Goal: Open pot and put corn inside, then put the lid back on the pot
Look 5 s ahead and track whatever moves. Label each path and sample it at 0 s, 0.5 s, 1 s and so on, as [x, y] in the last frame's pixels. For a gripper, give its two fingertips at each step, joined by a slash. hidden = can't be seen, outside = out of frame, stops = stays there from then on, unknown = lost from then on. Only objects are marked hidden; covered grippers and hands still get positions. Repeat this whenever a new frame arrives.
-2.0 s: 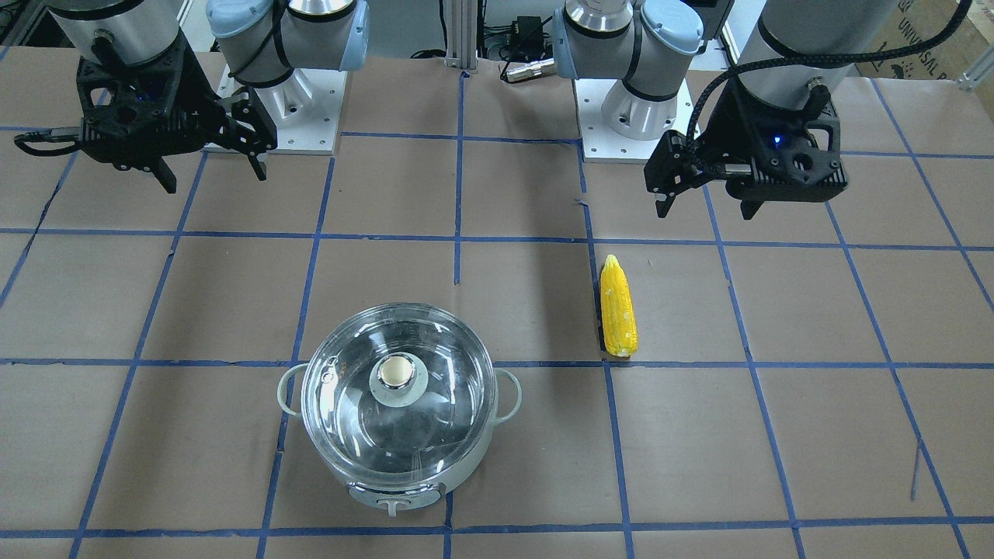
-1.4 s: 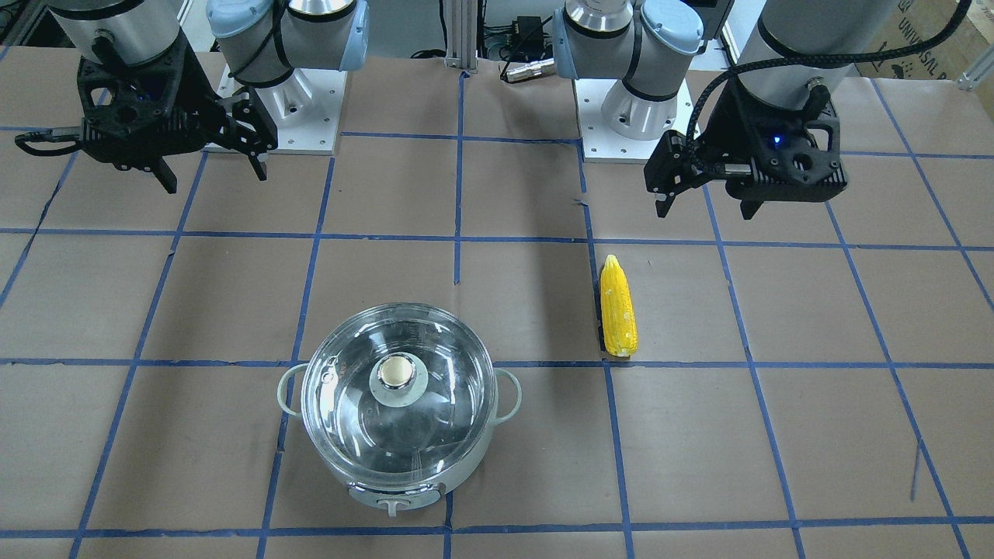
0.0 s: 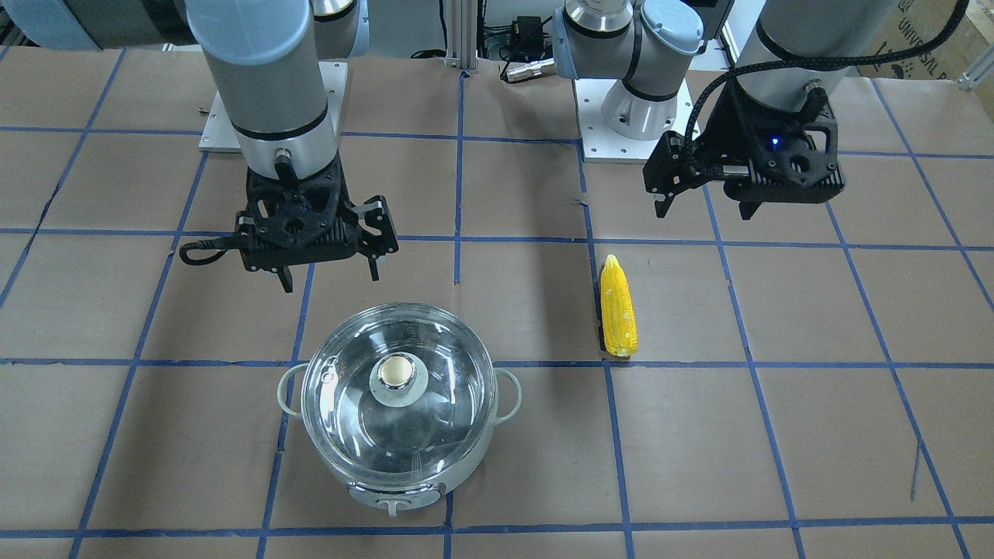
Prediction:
glass pot lid with knob: [399, 393] [399, 393] [399, 393] [399, 393] [399, 393] [399, 393] [399, 393] [399, 393] [397, 392] [391, 392] [324, 374]
robot's left gripper: [744, 219]/[666, 217] [745, 220]/[667, 217] [745, 220]/[667, 217] [745, 221]/[667, 218] [745, 221]/[667, 218] [745, 221]/[668, 218] [745, 221]/[668, 218] [745, 221]/[667, 218] [745, 222]/[667, 219] [750, 222]/[671, 219] [748, 245]/[675, 239]
robot's right gripper: [371, 280]/[292, 290] [413, 328]/[338, 342] [431, 337]/[360, 353] [431, 346]/[362, 362] [433, 358]/[364, 373] [431, 368]/[365, 382] [427, 372]/[370, 384] [424, 376]/[374, 388] [418, 379]/[380, 388] [412, 380]/[372, 389] [357, 369]/[312, 381]

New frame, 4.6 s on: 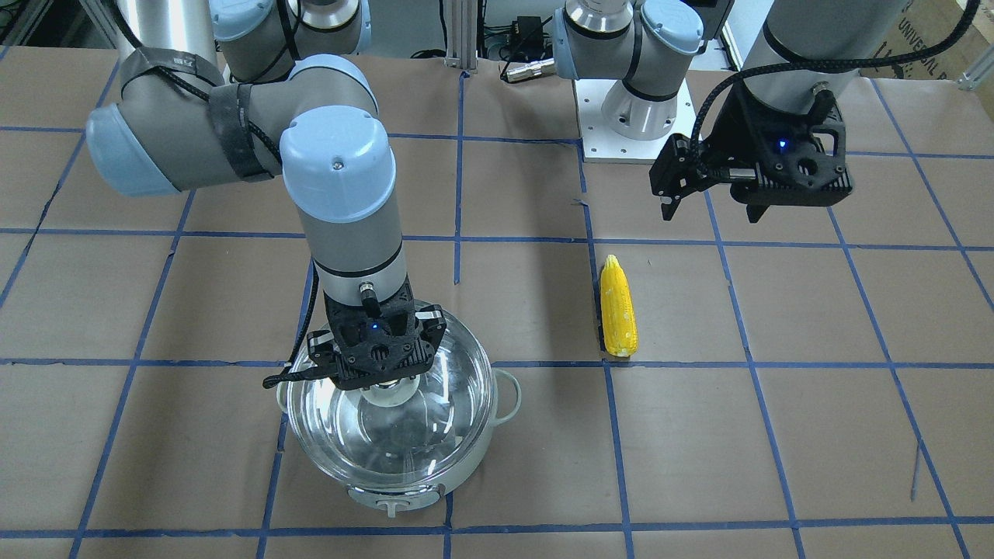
glass pot lid with knob: [390, 391] [301, 368] [213, 344] [135, 321] [148, 300] [162, 279] [167, 270] [169, 264] [170, 261] [164, 268] [158, 275]
yellow corn cob: [618, 306] [618, 306] [618, 306] [618, 306] [620, 306] [622, 306] [564, 331] [490, 362] [429, 388] [422, 397] [416, 406]
robot's left gripper: [750, 222]/[672, 220] [740, 261]/[671, 255] [693, 318]/[636, 313] [658, 318]/[607, 315] [642, 329]/[595, 326] [634, 331]/[610, 330] [617, 341]/[601, 343] [539, 360]/[519, 360] [440, 397]/[419, 395] [426, 405]/[405, 404] [427, 418]/[405, 417]
robot's right gripper: [407, 378]/[367, 387] [324, 365]/[277, 377] [197, 334]/[143, 344] [143, 302]/[87, 309] [149, 280]/[93, 287] [170, 268]/[117, 275] [188, 232]/[138, 238] [190, 231]/[140, 237] [183, 241]/[131, 247] [174, 249]/[121, 255] [172, 254]/[119, 260]

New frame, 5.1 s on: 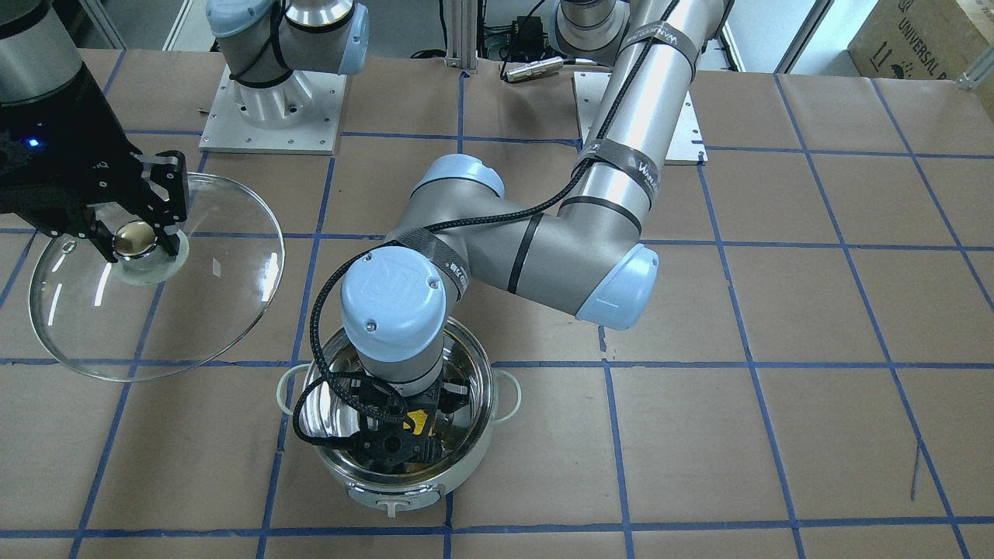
glass pot lid with knob: [157, 276] [169, 284] [181, 293] [223, 318] [278, 352] [324, 375] [354, 380] [385, 385] [399, 389] stops
robot's left gripper: [430, 419]/[403, 417] [452, 421]/[384, 417] [496, 411]/[422, 409] [654, 343]/[571, 344] [764, 210]/[678, 213] [755, 206]/[673, 211] [743, 195]/[665, 201] [758, 190]/[680, 192] [755, 190]/[677, 192] stops
robot's right gripper: [173, 254]/[119, 260] [176, 254]/[124, 261] [190, 268]/[139, 274] [236, 294]/[187, 299] [300, 331]/[253, 335] [349, 363]/[306, 366] [381, 371]/[340, 375] [409, 373]/[369, 378] [421, 377]/[381, 383] [412, 383]/[372, 388] [414, 385]/[375, 391]

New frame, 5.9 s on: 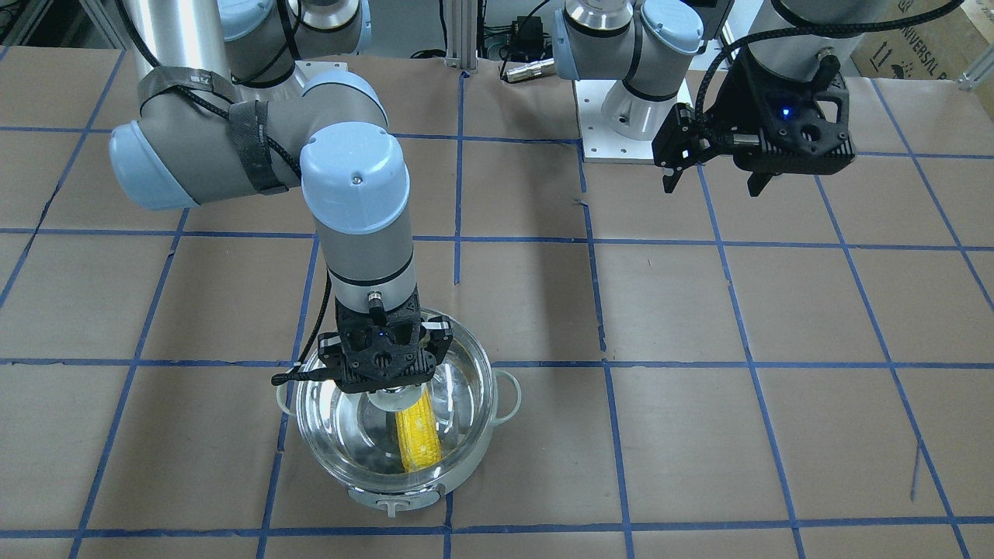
robot's right gripper: [414, 385]/[374, 391] [414, 384]/[375, 390] [415, 384]/[376, 390] [414, 382]/[375, 388] [414, 380]/[375, 386] [415, 378]/[376, 384] [417, 377]/[366, 385] [401, 375]/[336, 383] [309, 338]/[235, 347] [265, 282]/[193, 291] [248, 243]/[178, 252]

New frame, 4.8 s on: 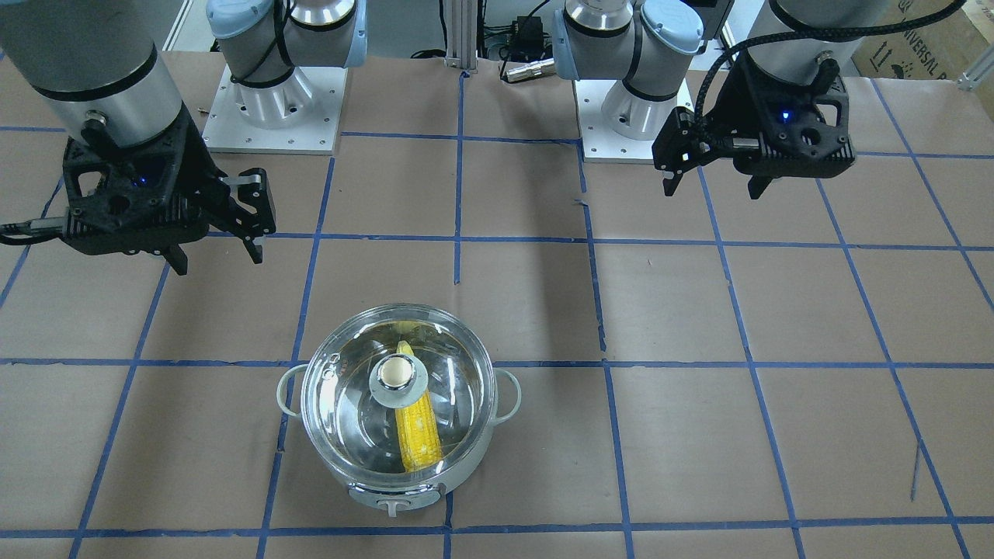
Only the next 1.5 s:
robot's right gripper: [257, 261]/[187, 271] [249, 226]/[180, 234] [248, 202]/[174, 209] [243, 184]/[167, 190]

